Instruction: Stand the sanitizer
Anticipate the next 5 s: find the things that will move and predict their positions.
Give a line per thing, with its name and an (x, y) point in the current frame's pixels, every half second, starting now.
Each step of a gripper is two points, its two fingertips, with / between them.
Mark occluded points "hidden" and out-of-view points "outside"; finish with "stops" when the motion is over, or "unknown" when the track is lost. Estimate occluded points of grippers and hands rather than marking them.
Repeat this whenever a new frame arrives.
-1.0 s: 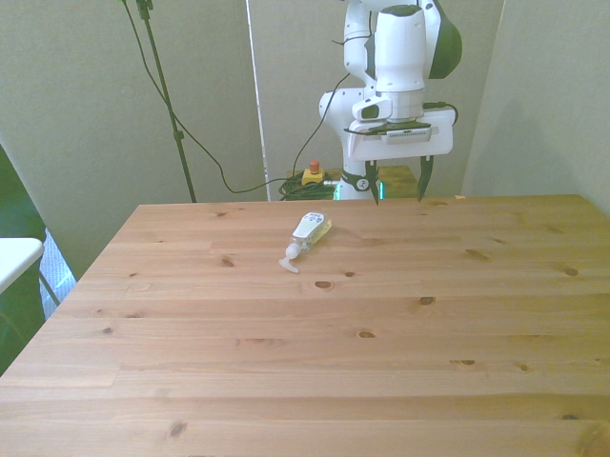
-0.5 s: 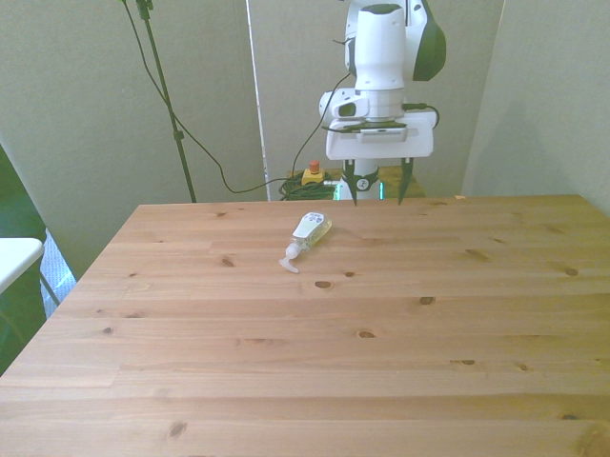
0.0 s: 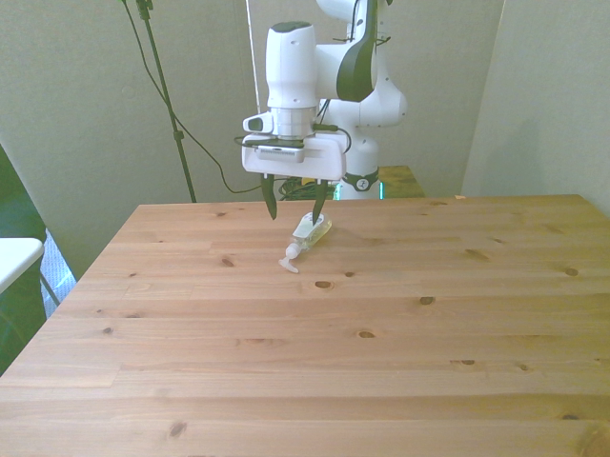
clear sanitizer pump bottle: (308, 238) (308, 238) (308, 238) (308, 238) (307, 239) (305, 242) (311, 240) (324, 239) (337, 259) (349, 275) (355, 276)
robot gripper: (274, 220)/(314, 225) (259, 246)/(297, 253) (265, 258)/(303, 266) (269, 263)/(301, 269) (275, 266)/(295, 269) (278, 266)/(290, 268) (285, 243)/(294, 245) (297, 216)/(307, 219) (315, 229)/(324, 232) (331, 239)/(340, 243) (340, 241)/(348, 246)

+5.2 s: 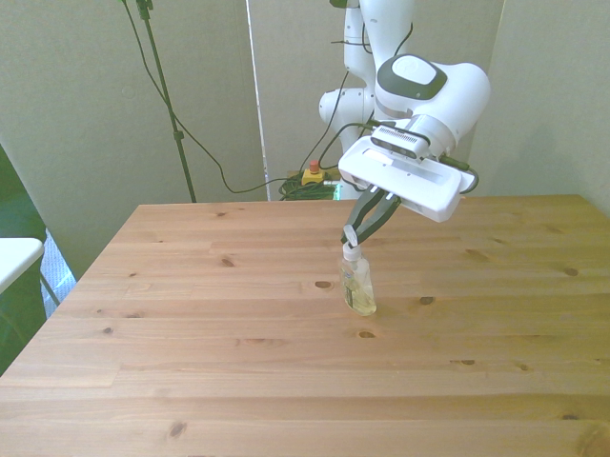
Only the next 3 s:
robot gripper: (343, 242)/(352, 247) (346, 239)/(365, 251) (348, 238)/(382, 257) (359, 235)/(402, 256) (362, 223)/(405, 239) (365, 211)/(408, 221) (368, 202)/(411, 207)

